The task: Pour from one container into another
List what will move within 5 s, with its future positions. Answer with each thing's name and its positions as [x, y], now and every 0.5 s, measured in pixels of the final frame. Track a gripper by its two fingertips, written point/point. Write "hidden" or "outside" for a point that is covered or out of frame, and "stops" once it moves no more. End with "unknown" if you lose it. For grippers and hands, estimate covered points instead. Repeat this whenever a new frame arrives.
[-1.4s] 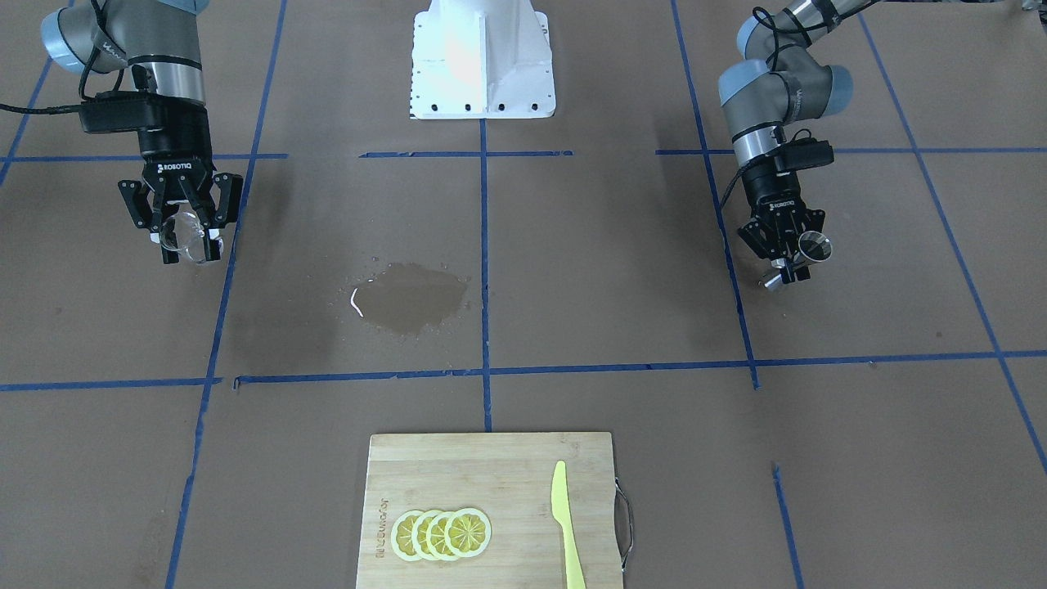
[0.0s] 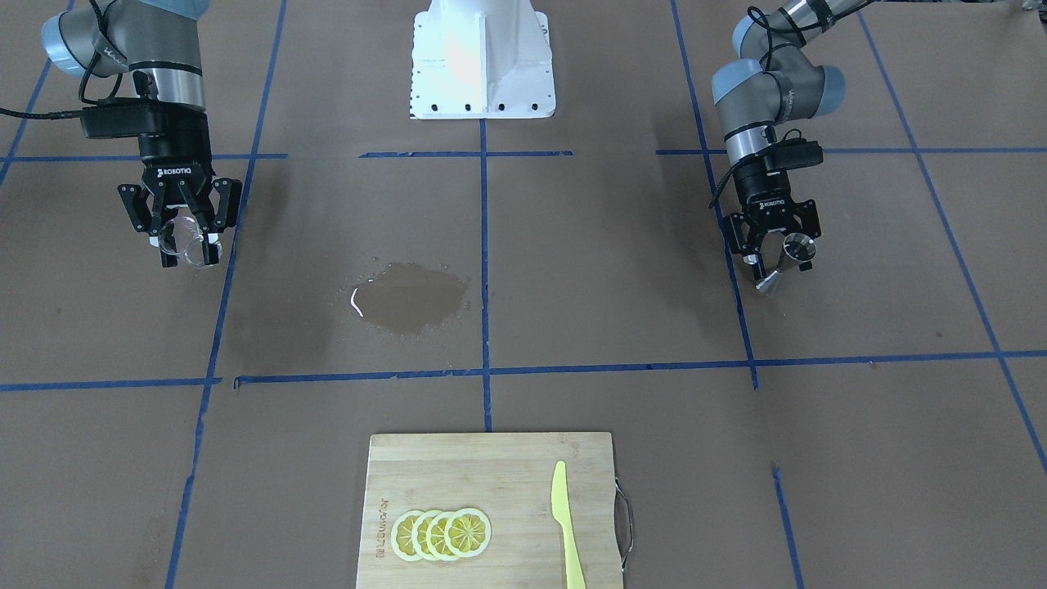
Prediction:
small clear glass cup: [193, 240] [193, 244] [193, 249] [193, 256] [193, 262] stops
robot's left gripper: [803, 272]/[765, 280] [806, 266]/[755, 275] [802, 248]/[751, 256] [799, 220]/[748, 224] [789, 195]/[738, 196] [787, 174]/[735, 172] [787, 172]/[734, 169] [787, 171]/[735, 169] [786, 168]/[733, 164] [781, 163]/[727, 158] [777, 162]/[724, 157]
robot's right gripper: [209, 267]/[173, 268] [209, 270]/[172, 272] [210, 273]/[174, 274] [212, 280]/[179, 281] [211, 285]/[180, 286] [212, 281]/[181, 283] [212, 282]/[181, 283] [222, 277]/[171, 279] [228, 274]/[167, 276] [219, 262]/[156, 265] [198, 235]/[134, 241]

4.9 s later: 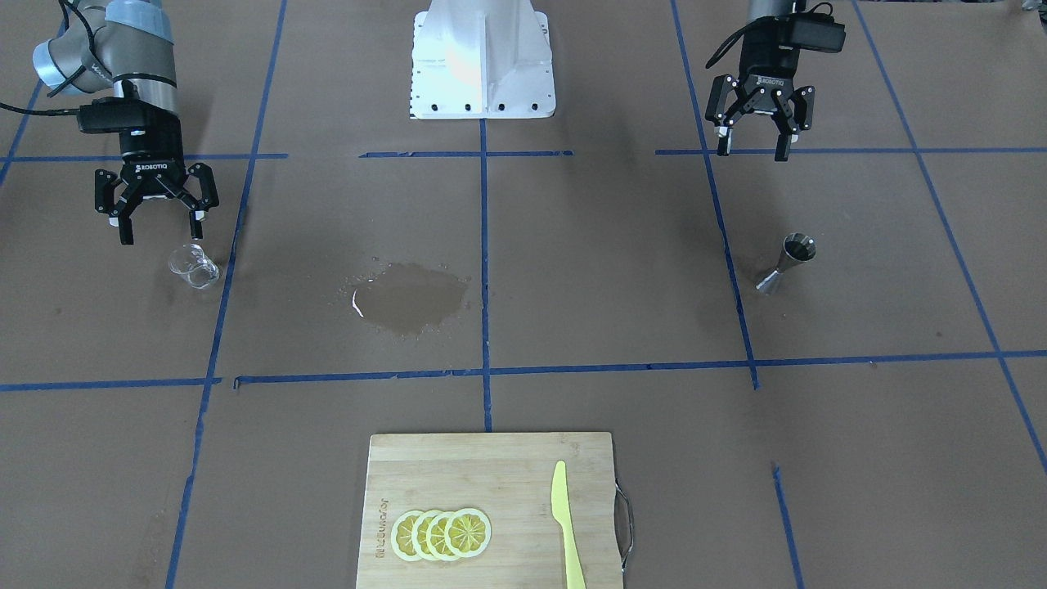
robot's left gripper: [778, 163]/[725, 157] [769, 160]/[715, 153] [759, 167]/[703, 156] [788, 188]/[725, 171] [872, 236]/[798, 215] [1019, 292]/[938, 265] outside/[1018, 263] outside/[1045, 274] outside outside outside
robot's right gripper: [196, 239]/[132, 244] [195, 199]/[133, 210] [185, 188]/[123, 198] [137, 201]/[68, 212] [48, 211]/outside outside outside outside outside outside outside

